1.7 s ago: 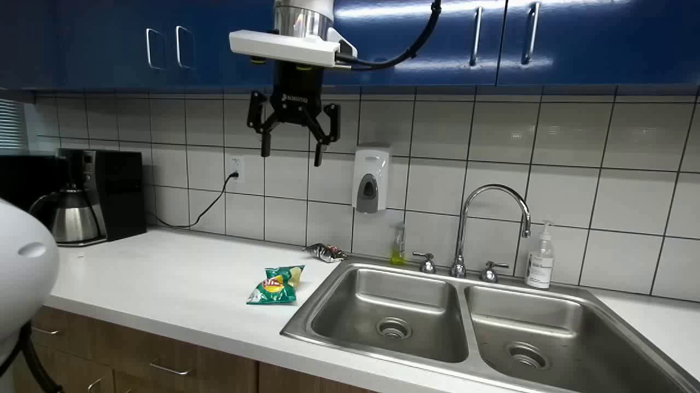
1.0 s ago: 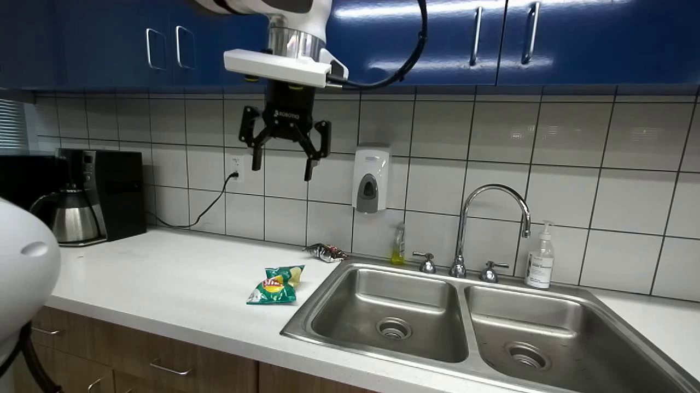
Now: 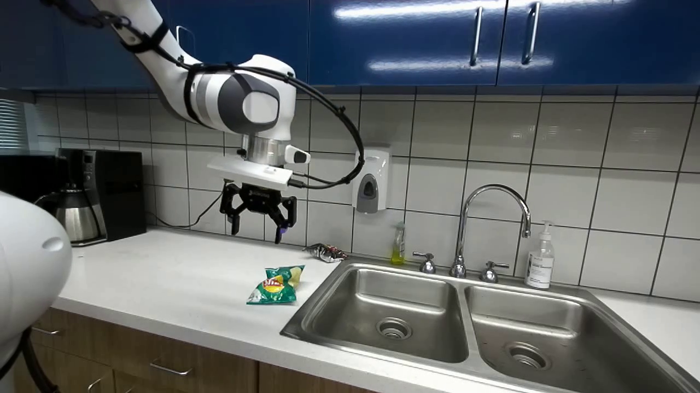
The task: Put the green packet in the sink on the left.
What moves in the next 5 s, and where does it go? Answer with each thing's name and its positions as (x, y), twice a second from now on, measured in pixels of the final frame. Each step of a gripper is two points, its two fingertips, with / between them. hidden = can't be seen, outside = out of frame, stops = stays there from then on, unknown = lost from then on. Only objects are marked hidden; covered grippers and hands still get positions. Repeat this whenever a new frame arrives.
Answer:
green chip packet: (277, 286) (277, 286) (277, 286) (277, 286) (276, 286) (275, 287) (276, 288) (277, 288) (279, 274) (287, 257) (292, 249)
gripper: (277, 241)/(237, 235) (270, 261)/(233, 257) (273, 268)/(238, 267) (281, 273)/(249, 271) (295, 276)/(264, 275) (294, 278)/(267, 278) (285, 284)/(276, 284) (282, 285)/(281, 285) (283, 271)/(283, 271) (291, 252)/(291, 252) (297, 244)/(297, 244)

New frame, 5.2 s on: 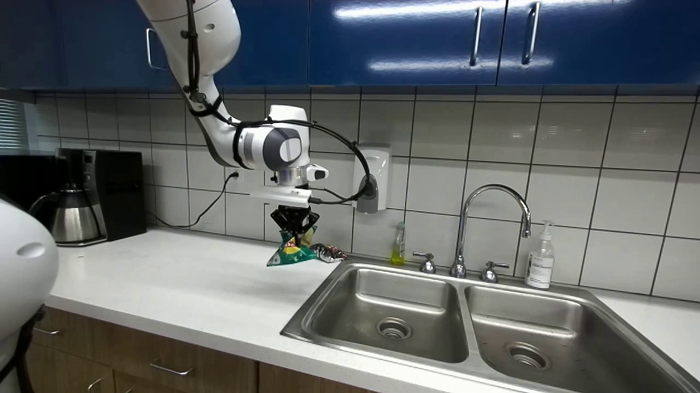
green chip packet: (292, 248) (292, 248) (303, 252) (328, 262) (350, 279) (368, 295) (377, 307) (382, 318) (387, 329) (389, 333) (390, 334)
gripper: (297, 245)/(297, 244) (297, 245)/(297, 245) (307, 249)/(307, 249) (334, 257)/(333, 257) (353, 276)/(353, 276) (373, 292)/(373, 292) (383, 307)/(383, 307) (386, 319)/(386, 319) (388, 328)/(388, 328) (390, 333)/(390, 333) (391, 335)/(391, 335)

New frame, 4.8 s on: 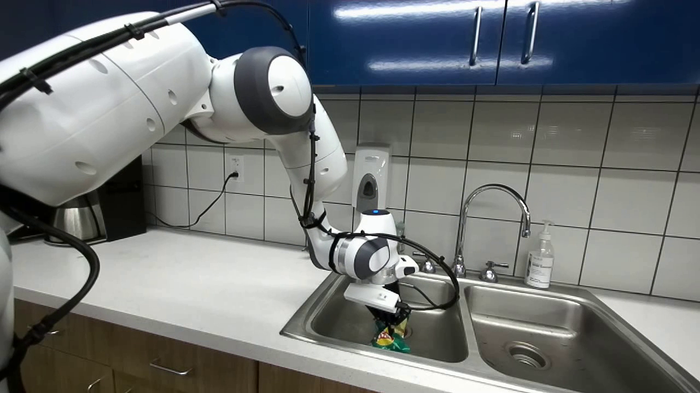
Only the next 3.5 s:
gripper: (391, 334)/(390, 334) (395, 335)/(387, 333) (399, 318)/(374, 313) (394, 296)/(367, 292) (383, 285)/(354, 282) (367, 279)/(336, 275) (347, 277)/(314, 272) (331, 272)/(296, 266)

